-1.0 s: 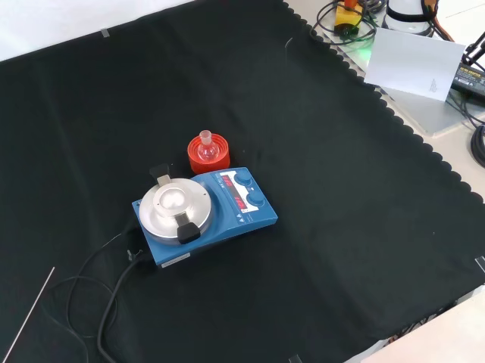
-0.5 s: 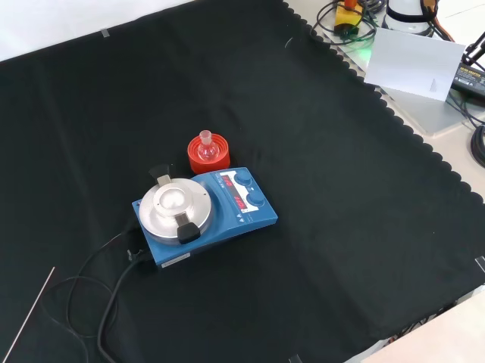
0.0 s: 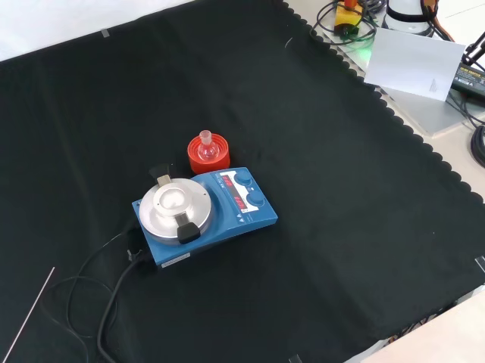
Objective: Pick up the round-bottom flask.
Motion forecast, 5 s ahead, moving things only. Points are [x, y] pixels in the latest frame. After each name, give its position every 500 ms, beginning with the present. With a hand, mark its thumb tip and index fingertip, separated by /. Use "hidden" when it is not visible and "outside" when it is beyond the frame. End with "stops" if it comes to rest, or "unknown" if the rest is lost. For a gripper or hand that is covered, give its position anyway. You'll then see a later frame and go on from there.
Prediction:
five-fingered robot hand: outside outside [245, 16]/[190, 9] [232, 59]/[179, 49] [223, 71]/[170, 59] [217, 89]/[166, 80] [222, 119]/[174, 115] [220, 129]/[175, 126] [220, 135]/[176, 134] [222, 140]/[179, 139] [223, 142]/[181, 141]

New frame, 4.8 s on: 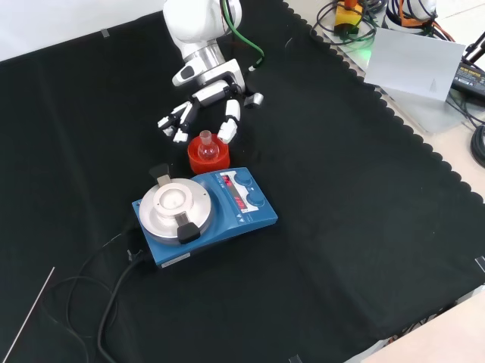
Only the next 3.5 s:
five-fingered robot hand: [223, 141]/[180, 141] [222, 142]/[182, 142] [222, 144]/[184, 144] [219, 144]/[188, 145] [217, 144]/[192, 144] [215, 144]/[195, 143] [214, 142]/[196, 140] [213, 139]/[195, 137]

